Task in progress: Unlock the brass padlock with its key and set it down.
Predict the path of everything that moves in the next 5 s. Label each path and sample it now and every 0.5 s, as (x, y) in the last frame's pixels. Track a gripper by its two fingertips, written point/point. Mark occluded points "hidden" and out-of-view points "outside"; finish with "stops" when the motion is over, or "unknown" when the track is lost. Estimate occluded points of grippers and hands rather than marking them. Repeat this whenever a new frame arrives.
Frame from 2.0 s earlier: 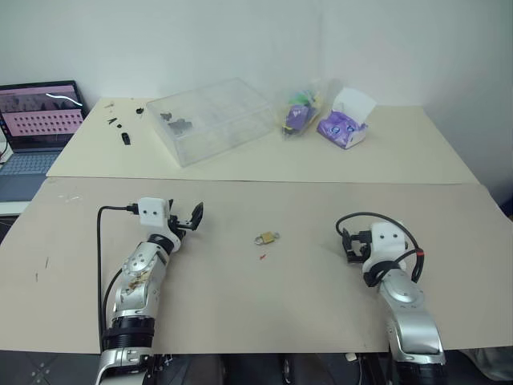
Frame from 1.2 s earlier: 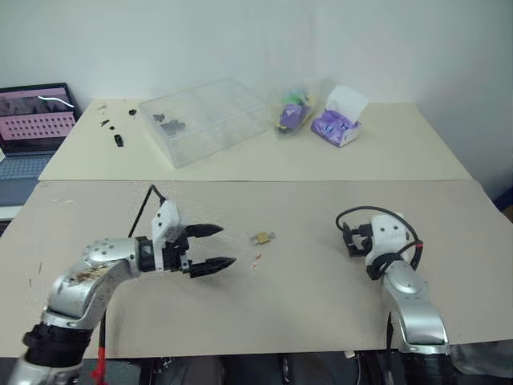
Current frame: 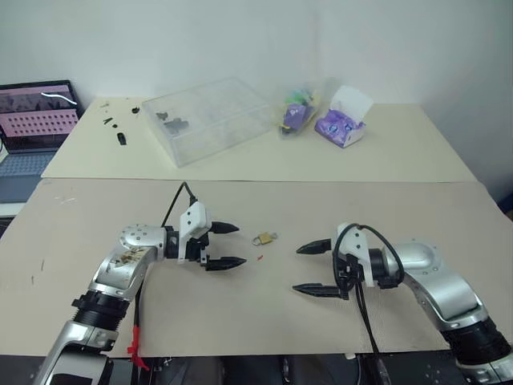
brass padlock: (263, 238) (269, 238) (273, 237) (275, 235) (278, 236) (277, 233) (269, 225) (259, 226) (249, 227) (250, 224) (255, 221)
small silver key: (273, 235) (280, 236) (283, 235) (285, 233) (289, 234) (288, 232) (279, 225) (269, 227) (260, 229) (260, 228) hidden
left gripper: (240, 229)/(247, 260) (252, 231)/(261, 261) (275, 227)/(281, 256) (275, 221)/(285, 248) (280, 225)/(287, 244) (280, 226)/(285, 236) (271, 219)/(275, 229) (261, 220)/(265, 230) (251, 221)/(255, 232) stops
right gripper: (296, 251)/(292, 287) (304, 249)/(300, 284) (309, 240)/(302, 275) (309, 241)/(301, 276) (310, 240)/(302, 275) (310, 238)/(302, 273) (310, 235)/(301, 269) (291, 223)/(283, 256) (273, 212)/(266, 243) (259, 207)/(254, 236) (260, 213)/(257, 232)

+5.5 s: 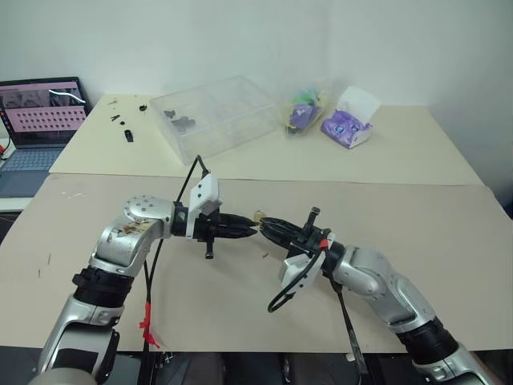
brass padlock: (260, 218) (259, 235) (254, 253) (245, 262) stops
left gripper: (257, 224)/(257, 232) (246, 219)/(247, 228) (235, 212)/(237, 224) (232, 210)/(235, 225) (234, 213)/(234, 228) (244, 214)/(240, 230) (242, 207)/(242, 222) (226, 212)/(231, 227) (216, 232)/(219, 249) (206, 251)/(208, 270) (206, 257)/(208, 277)
right gripper: (261, 219)/(260, 229) (259, 235)/(258, 243) (254, 251)/(253, 258) (242, 254)/(244, 269) (274, 247)/(271, 268) (277, 243)/(267, 262) (261, 252)/(248, 267) (262, 248)/(250, 260) (262, 249)/(254, 266) (263, 251)/(259, 272) (261, 246)/(259, 274)

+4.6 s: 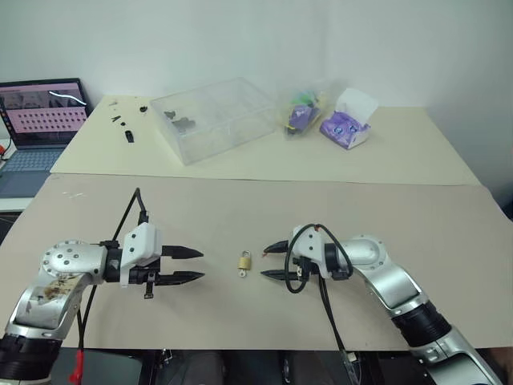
brass padlock: (244, 261) (244, 261) (244, 261) (244, 261) (244, 261) (244, 261) (245, 256) (252, 244) (274, 246) (286, 249) (289, 247)
small silver key: (242, 273) (242, 273) (242, 273) (242, 273) (242, 273) (242, 272) (243, 267) (248, 253) (266, 246) (277, 250) (278, 247)
left gripper: (204, 255)/(205, 274) (207, 258)/(209, 277) (210, 258)/(212, 277) (213, 257)/(214, 275) (214, 254)/(216, 273) (216, 255)/(217, 273) (216, 253)/(217, 271) (215, 254)/(217, 273) (214, 254)/(215, 273) (217, 250)/(217, 268) (220, 252)/(221, 270)
right gripper: (263, 251)/(260, 273) (260, 245)/(258, 275) (251, 241)/(248, 274) (241, 239)/(236, 272) (243, 247)/(237, 280) (241, 246)/(235, 276) (241, 250)/(238, 262) (250, 239)/(245, 250) (274, 240)/(269, 252) (294, 236)/(283, 248) (309, 222)/(288, 236)

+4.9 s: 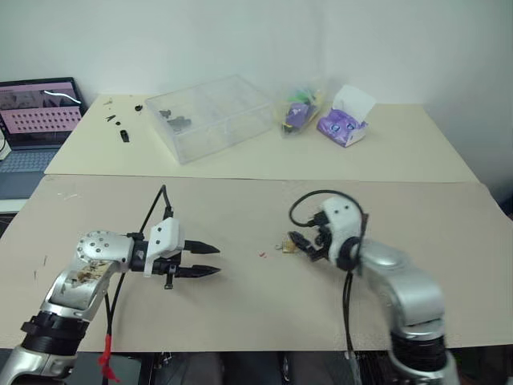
brass padlock: (290, 247) (285, 246) (289, 247) (290, 247) (285, 249) (277, 248) (266, 247) (259, 243) (254, 241) (251, 243) (250, 245)
small silver key: (279, 247) (273, 246) (278, 247) (279, 247) (274, 248) (265, 247) (252, 244) (244, 239) (238, 237) (235, 239) (234, 241)
left gripper: (220, 251)/(221, 269) (220, 253)/(222, 272) (214, 253)/(216, 272) (214, 251)/(216, 269) (216, 248)/(218, 267) (217, 245)/(218, 261) (217, 242)/(217, 252) (218, 236)/(218, 238) (223, 234)/(225, 232) (230, 239)/(231, 236) (232, 247)/(233, 245)
right gripper: (313, 222)/(289, 233) (293, 219)/(287, 247) (280, 228)/(276, 254) (286, 231)/(281, 256) (282, 241)/(279, 256) (274, 242)/(271, 255) (262, 239)/(259, 254) (255, 234)/(251, 252) (249, 232)/(245, 250) (246, 233)/(242, 251) (245, 235)/(241, 253)

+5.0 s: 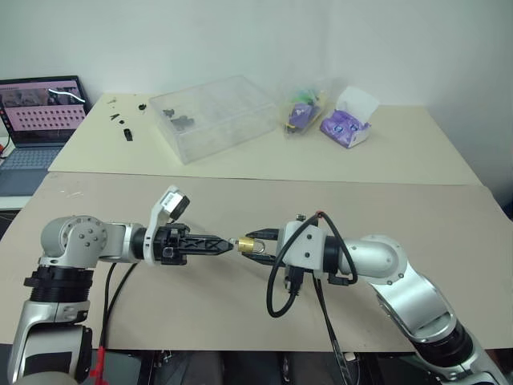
brass padlock: (250, 245) (250, 244) (252, 243) (255, 244) (259, 241) (257, 238) (254, 237) stops
left gripper: (232, 248)/(233, 245) (232, 241)/(233, 237) (233, 239)/(235, 237) (239, 238)/(241, 238) (244, 234)/(245, 236) (242, 231)/(244, 231) (238, 230)/(241, 228) (238, 233)/(240, 228) (242, 234)/(244, 230) (246, 235)/(249, 231) (247, 235)/(250, 232)
right gripper: (245, 235)/(241, 253) (245, 233)/(241, 253) (247, 233)/(243, 252) (250, 235)/(247, 252) (255, 232)/(251, 249) (253, 229)/(248, 246) (249, 227)/(244, 245) (248, 227)/(243, 245) stops

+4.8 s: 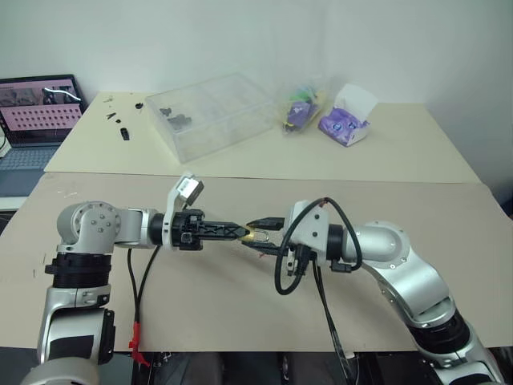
brass padlock: (252, 234) (252, 234) (252, 233) (245, 231) (241, 228) (243, 228) (248, 226) (247, 227) (244, 229) (242, 234) (240, 239)
left gripper: (247, 235)/(249, 232) (248, 234)/(250, 231) (248, 234)/(251, 231) (242, 232)/(244, 229) (238, 229)/(240, 226) (240, 229)/(242, 226) (245, 227)/(246, 224) (244, 227)/(246, 225) (241, 230)/(243, 228) (239, 236)/(242, 233) (238, 240)/(240, 238)
right gripper: (246, 224)/(241, 242) (247, 223)/(242, 242) (246, 220)/(240, 245) (267, 221)/(259, 248) (268, 234)/(263, 245) (257, 236)/(255, 238) (253, 230)/(252, 233) (254, 228)/(253, 231) (254, 229)/(253, 231) (251, 225)/(250, 228) (252, 218)/(250, 221)

